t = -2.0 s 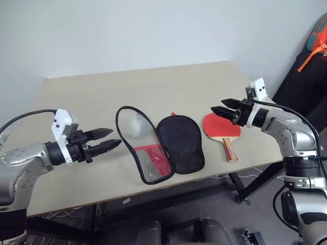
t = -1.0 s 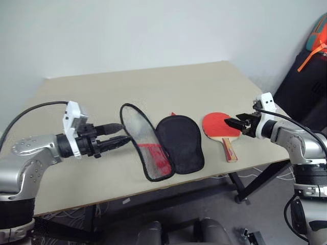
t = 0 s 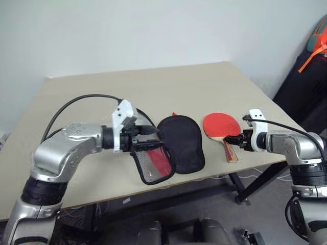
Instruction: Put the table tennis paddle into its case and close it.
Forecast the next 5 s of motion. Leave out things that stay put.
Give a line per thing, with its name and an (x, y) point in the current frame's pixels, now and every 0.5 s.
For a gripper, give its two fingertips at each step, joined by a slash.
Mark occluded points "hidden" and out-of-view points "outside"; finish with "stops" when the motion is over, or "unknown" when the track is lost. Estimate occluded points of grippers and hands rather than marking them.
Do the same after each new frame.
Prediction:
red table tennis paddle: (222, 132) (222, 132) (221, 132) (216, 127) (213, 106) (173, 119) (172, 138) (179, 136) (183, 135) stops
left gripper: (159, 130)/(164, 143) (164, 132)/(169, 145) (165, 134)/(171, 146) (153, 132)/(160, 145) (116, 131)/(125, 142) (104, 129)/(113, 137) (104, 127)/(113, 135) (105, 128)/(114, 136) (108, 129)/(117, 137) stops
right gripper: (224, 138)/(230, 138) (220, 144)/(228, 142) (218, 147)/(227, 145) (220, 142)/(225, 139) (216, 122)/(221, 120) (179, 135)/(184, 132) (176, 152)/(182, 149) (181, 150)/(187, 147) (184, 148)/(190, 145) (182, 144)/(191, 141) (180, 140)/(192, 137)

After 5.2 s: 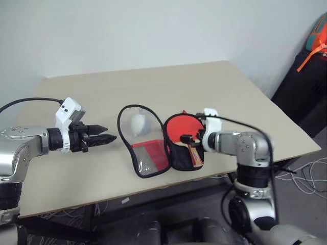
red table tennis paddle: (185, 135) (186, 135) (186, 135) (186, 135) (186, 135) (186, 135) (186, 135) (187, 135) (187, 135) (187, 138) (188, 143)
red and black paddle case: (161, 141) (161, 141) (164, 140) (176, 136) (184, 137) (186, 139) (186, 139) (186, 139) (187, 139) (187, 142) (188, 148)
blue and white plush zipper charm: (140, 124) (140, 124) (141, 124) hidden hidden (143, 124) (143, 124) (143, 124) (143, 124) (144, 125) (146, 127)
left gripper: (108, 129)/(117, 137) (103, 132)/(110, 138) (116, 138)/(121, 141) (159, 136)/(162, 139) (169, 136)/(172, 139) (170, 141)/(174, 144) (174, 145)/(178, 148) (180, 143)/(183, 145) (183, 144)/(186, 147) (182, 151)/(185, 153) (185, 160)/(189, 162)
right gripper: (180, 138)/(192, 136) (199, 124)/(211, 122) (208, 108)/(223, 105) (222, 87)/(240, 87) (225, 84)/(243, 86) (225, 86)/(244, 89) (226, 88)/(244, 92) (226, 89)/(244, 93) (227, 89)/(244, 93) stops

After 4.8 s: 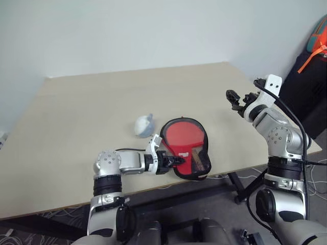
red table tennis paddle: (186, 142) (192, 144) (196, 152) (197, 154) stops
red and black paddle case: (186, 147) (192, 149) (197, 158) (198, 159) (198, 160) stops
blue and white plush zipper charm: (145, 126) (148, 130) (155, 136) (156, 137) (156, 137) (156, 137) (156, 137) (158, 140) (159, 140) (162, 132) (170, 122)
left gripper: (182, 159)/(185, 161) (193, 162)/(196, 165) (200, 174)/(204, 177) (195, 165)/(198, 168) (181, 149)/(184, 152) (166, 133)/(170, 135) (157, 129)/(161, 131) (153, 134)/(161, 141) (158, 136)/(164, 141) (162, 129)/(167, 132) (170, 118)/(174, 122)
right gripper: (227, 91)/(245, 95) (224, 93)/(242, 96) (221, 95)/(239, 98) (213, 103)/(230, 104) (202, 114)/(217, 111) (191, 124)/(204, 118) (182, 135)/(191, 130) (181, 144)/(188, 140) (184, 148)/(190, 142) stops

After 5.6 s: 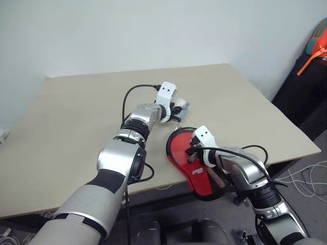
blue and white plush zipper charm: (179, 109) (197, 114) (212, 122) (214, 125) (212, 120) (210, 120) (209, 120) (210, 121) (212, 121) (215, 122) (227, 130)
left gripper: (179, 106)/(182, 109) (195, 112)/(198, 116) (208, 118)/(213, 123) (195, 111)/(202, 118) (184, 114)/(190, 123) (194, 145)/(200, 156) (193, 151)/(199, 162) (192, 151)/(199, 162) (192, 149)/(198, 159) (192, 145)/(199, 155) (193, 146)/(199, 155)
right gripper: (185, 151)/(191, 144) (185, 151)/(191, 144) (185, 151)/(190, 144) (184, 147)/(191, 139) (190, 131)/(200, 124) (198, 113)/(208, 108) (199, 111)/(208, 106) (200, 118)/(207, 111) (203, 123)/(207, 112) (206, 126)/(209, 114) (219, 132)/(225, 121)

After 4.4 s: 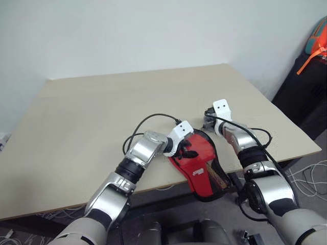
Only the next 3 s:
red table tennis paddle: (197, 157) (198, 157) (203, 158) stops
red and black paddle case: (198, 163) (199, 163) (203, 164) stops
blue and white plush zipper charm: (213, 121) (224, 127) (239, 141) (245, 165) (249, 181) (250, 183) (251, 185)
right gripper: (203, 125)/(207, 113) (215, 130)/(220, 118) (236, 141)/(244, 132) (242, 164)/(250, 159) (245, 175)/(253, 169) (244, 167)/(253, 158) (244, 158)/(252, 146)

